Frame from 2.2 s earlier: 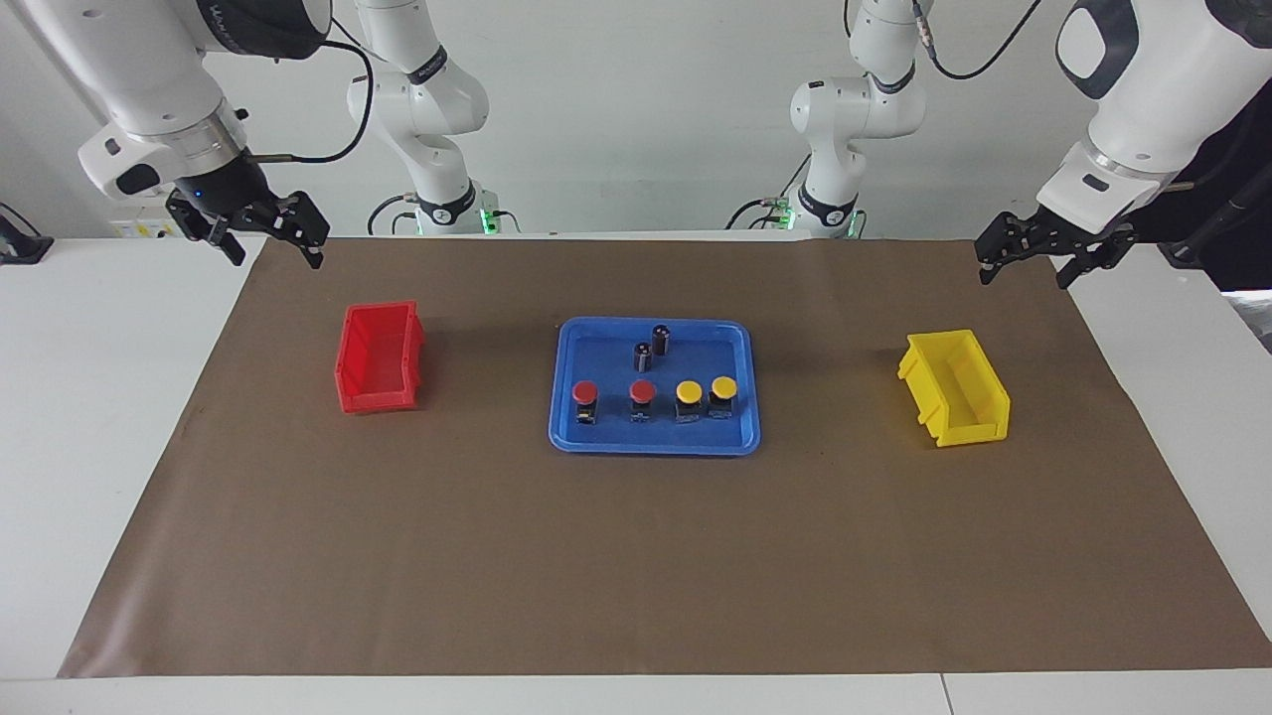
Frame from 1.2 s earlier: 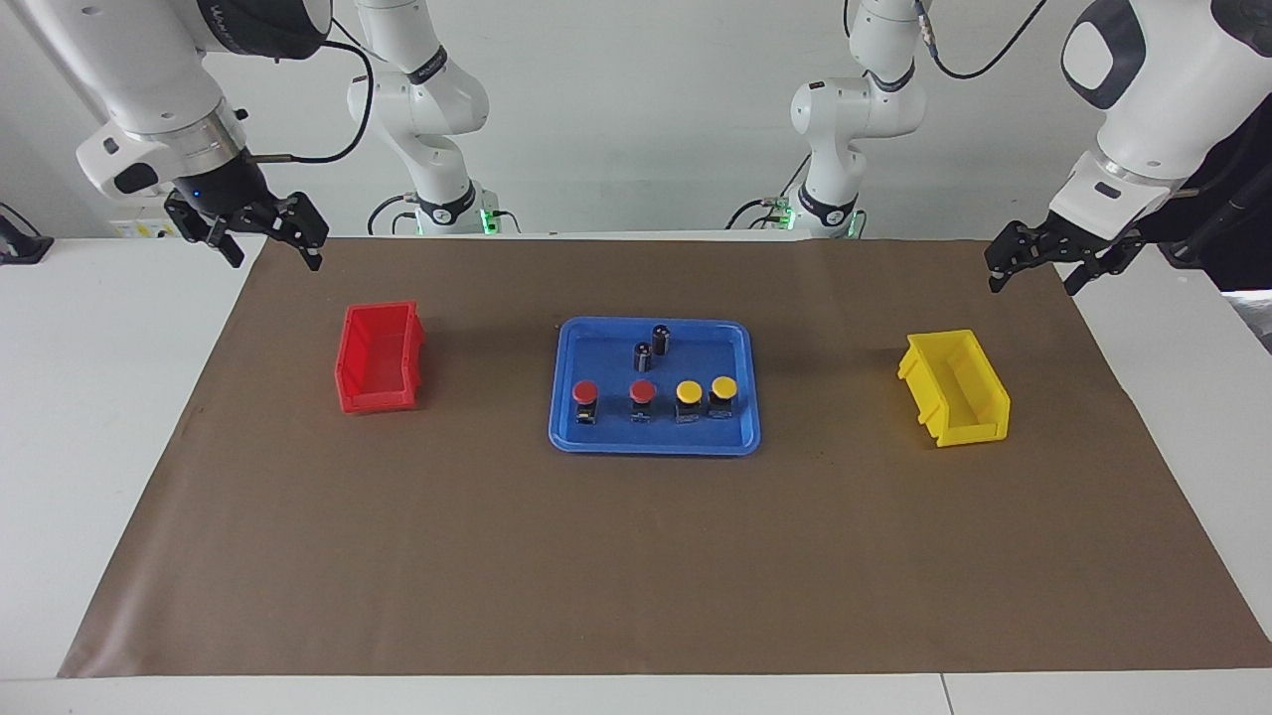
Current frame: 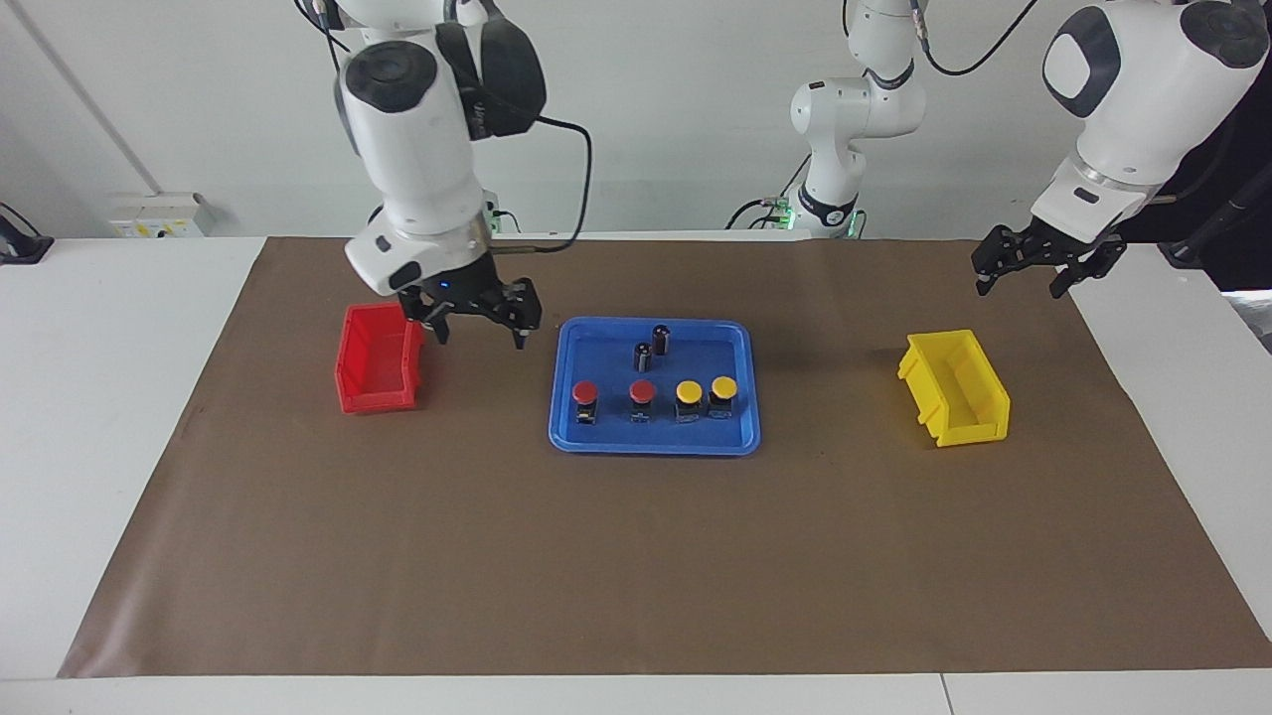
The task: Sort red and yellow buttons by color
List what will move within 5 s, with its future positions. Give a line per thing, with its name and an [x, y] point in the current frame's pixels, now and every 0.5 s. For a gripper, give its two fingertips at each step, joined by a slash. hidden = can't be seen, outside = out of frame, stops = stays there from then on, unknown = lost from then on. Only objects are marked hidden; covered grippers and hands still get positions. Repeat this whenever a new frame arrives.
red push button: [584, 401] [584, 401] [584, 401] [584, 401] [584, 401] [584, 401] [584, 401] [584, 401] [519, 374] [449, 346] [363, 317]
robot's left gripper: [985, 290]/[1054, 293] [985, 292]/[1054, 294] [985, 292]/[1054, 294] [986, 292]/[1055, 294] [986, 292]/[1055, 294] [986, 292]/[1055, 294] [986, 292]/[1055, 294] [984, 293]/[1053, 295] [940, 306]/[1008, 306] [768, 358]/[827, 353] [725, 387]/[769, 383]
robot's right gripper: [447, 339]/[517, 344] [536, 384]/[597, 387] [546, 390]/[602, 392] [554, 399]/[607, 399] [559, 402]/[602, 402] [561, 403]/[601, 403] [569, 400]/[605, 399] [573, 402]/[598, 401] [560, 398]/[586, 397] [401, 329]/[429, 326] [344, 313]/[371, 309]

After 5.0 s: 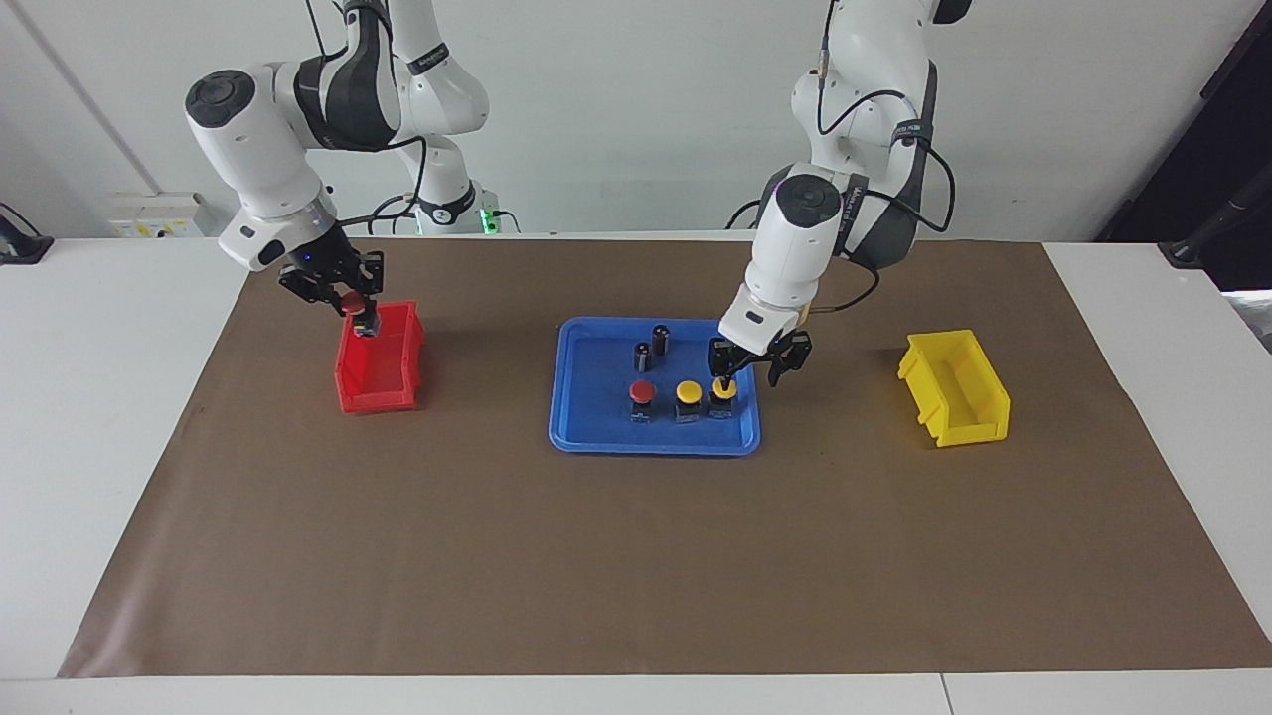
red push button: [360, 316] [362, 328] [375, 334] stops
yellow push button: [723, 397] [723, 397] [725, 397] [733, 389] [793, 365] [956, 355] [977, 360] [958, 365] [951, 363] stops
robot's left gripper: [724, 387]/[768, 384] [707, 389]/[750, 385] [709, 390]/[745, 386] [714, 391]/[736, 388] [776, 354]/[801, 348] [975, 343]/[999, 338] [974, 357]/[997, 352] [954, 360]/[976, 354] [942, 364]/[963, 359] [933, 361]/[969, 353] [964, 338]/[1017, 326]
robot's right gripper: [345, 313]/[372, 309] [350, 329]/[374, 326] [364, 335]/[388, 332] [372, 336]/[395, 333] [372, 339]/[395, 336] [369, 338]/[399, 334] [359, 337]/[392, 332] [380, 327]/[426, 321] [521, 346]/[572, 345] [603, 387]/[651, 387] [617, 399]/[662, 398]

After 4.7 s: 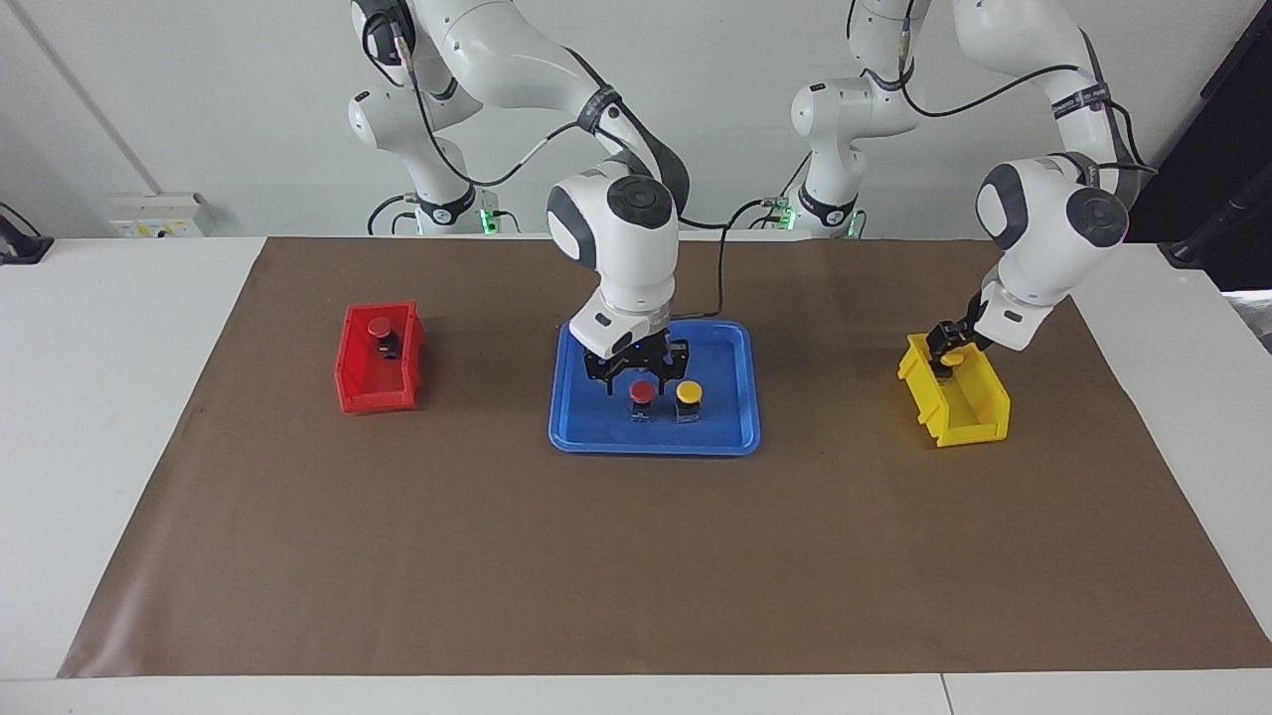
red push button: [642, 401] [642, 401] [642, 401] [641, 401] [635, 399] [506, 363] [394, 345] [372, 348] [374, 355] [381, 364] [385, 367]
yellow push button: [688, 401] [688, 401] [688, 401] [688, 401] [688, 401] [688, 401] [688, 401] [688, 401] [692, 401] [702, 400] [805, 385]
robot's left gripper: [938, 357]/[979, 348] [971, 318]/[1027, 306] [963, 273]/[1033, 271] [974, 275]/[1046, 276] [972, 275]/[1043, 276] [956, 296]/[1024, 295] [755, 349]/[815, 344] [649, 380]/[703, 373] [661, 400]/[707, 393] [678, 403]/[701, 399] [788, 380]/[814, 374]
robot's right gripper: [612, 392]/[659, 392] [616, 401]/[659, 400] [621, 397]/[660, 396] [623, 397]/[656, 396] [626, 396]/[650, 396] [493, 353]/[521, 354] [366, 337]/[393, 335] [352, 345]/[378, 343] [360, 355]/[385, 353] [366, 361]/[390, 360] [365, 366]/[397, 363]

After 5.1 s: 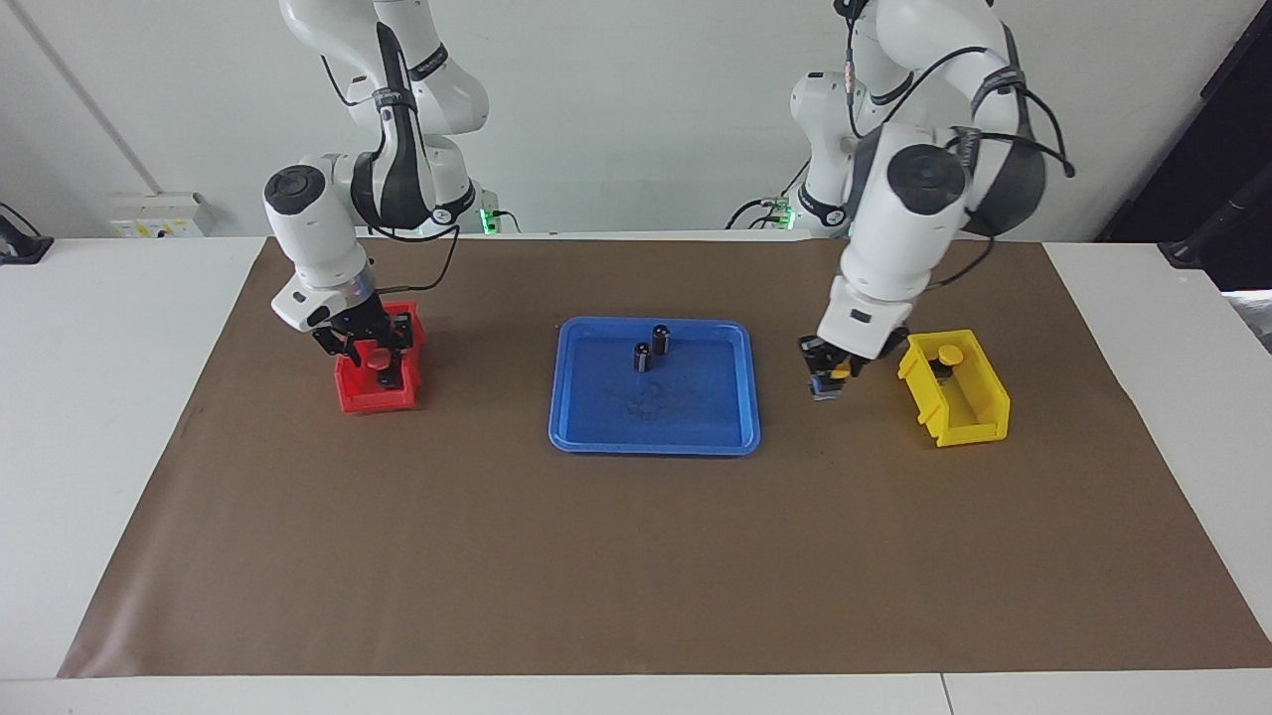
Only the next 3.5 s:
yellow push button: [831, 381] [979, 401] [994, 405] [981, 405] [972, 405] stops
robot's left gripper: [827, 380]/[854, 374] [1016, 399]/[1043, 396] [989, 405]/[1015, 402] [980, 403]/[1004, 400] [964, 409]/[989, 406] [959, 395]/[1015, 390] [967, 350]/[1030, 347] [970, 305]/[1038, 304]
robot's right gripper: [360, 365]/[401, 362] [339, 347]/[395, 341] [290, 284]/[359, 279] [222, 245]/[297, 245] [209, 266]/[283, 269] [206, 257]/[281, 260] stops

